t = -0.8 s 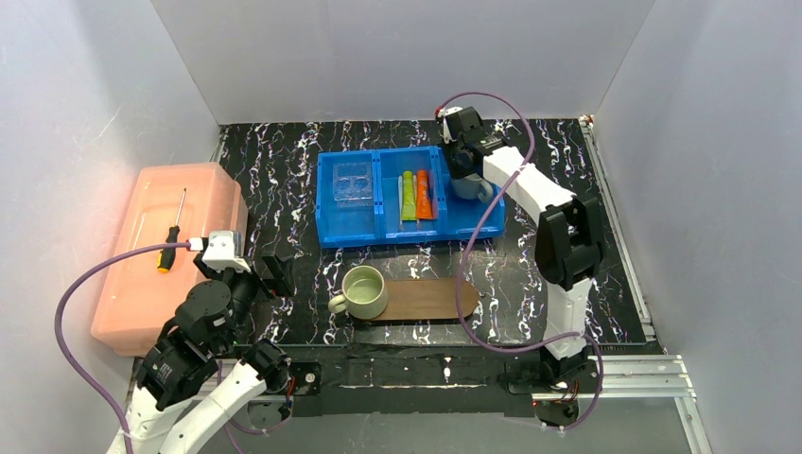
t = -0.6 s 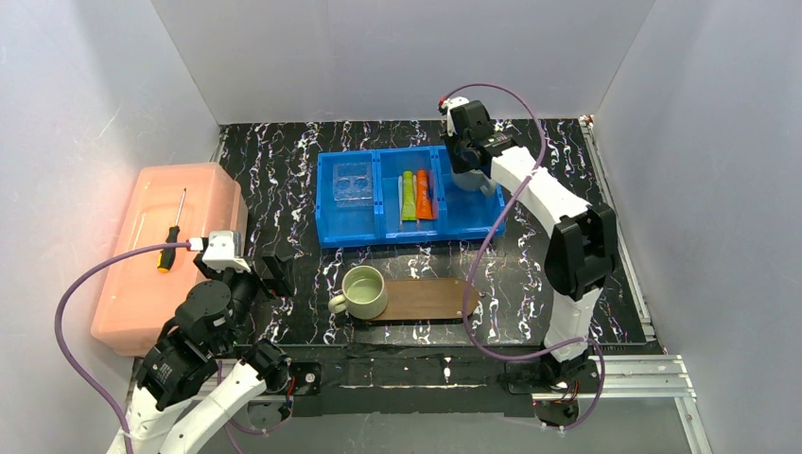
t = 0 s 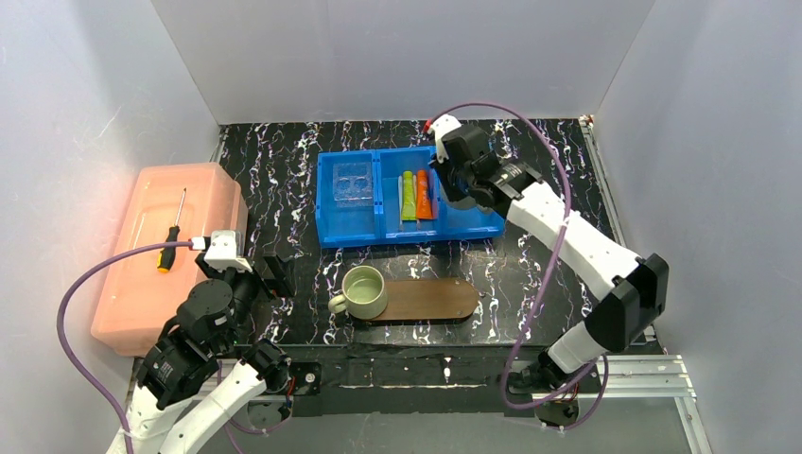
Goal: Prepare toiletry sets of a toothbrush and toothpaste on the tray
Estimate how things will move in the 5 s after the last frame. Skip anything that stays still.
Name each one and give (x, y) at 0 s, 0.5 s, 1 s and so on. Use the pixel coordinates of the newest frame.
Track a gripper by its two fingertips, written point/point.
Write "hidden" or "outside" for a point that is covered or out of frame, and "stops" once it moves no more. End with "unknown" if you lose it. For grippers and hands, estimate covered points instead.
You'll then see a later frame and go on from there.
grey mug: (464, 193) (458, 240) (460, 277) (460, 294) (458, 298) stops
robot's left gripper: (252, 255)/(293, 257) (253, 255)/(294, 257) (254, 255)/(295, 257) (254, 255)/(296, 257) (254, 255)/(296, 258) (254, 255)/(296, 258) (254, 255)/(296, 258) (254, 255)/(296, 258) (255, 255)/(297, 258) (261, 254)/(303, 257) (290, 232)/(331, 239)
robot's right gripper: (447, 184)/(451, 182) (439, 235)/(442, 233) (445, 275)/(448, 272) (447, 290)/(450, 287) (444, 292)/(447, 289) (443, 295)/(446, 293) (441, 297)/(444, 294) (442, 298)/(445, 295) (439, 297)/(448, 291) (429, 285)/(444, 274) (422, 263)/(447, 246)

